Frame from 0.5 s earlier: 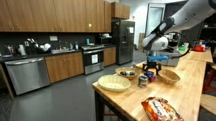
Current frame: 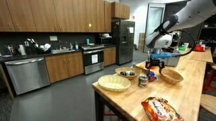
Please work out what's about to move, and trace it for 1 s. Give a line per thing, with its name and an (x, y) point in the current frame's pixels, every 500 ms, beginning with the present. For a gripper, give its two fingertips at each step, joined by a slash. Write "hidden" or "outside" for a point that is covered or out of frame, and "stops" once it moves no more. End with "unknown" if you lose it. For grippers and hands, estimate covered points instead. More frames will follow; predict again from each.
gripper: (160, 73)/(149, 73) (163, 69)/(153, 69) (164, 67)/(153, 67)

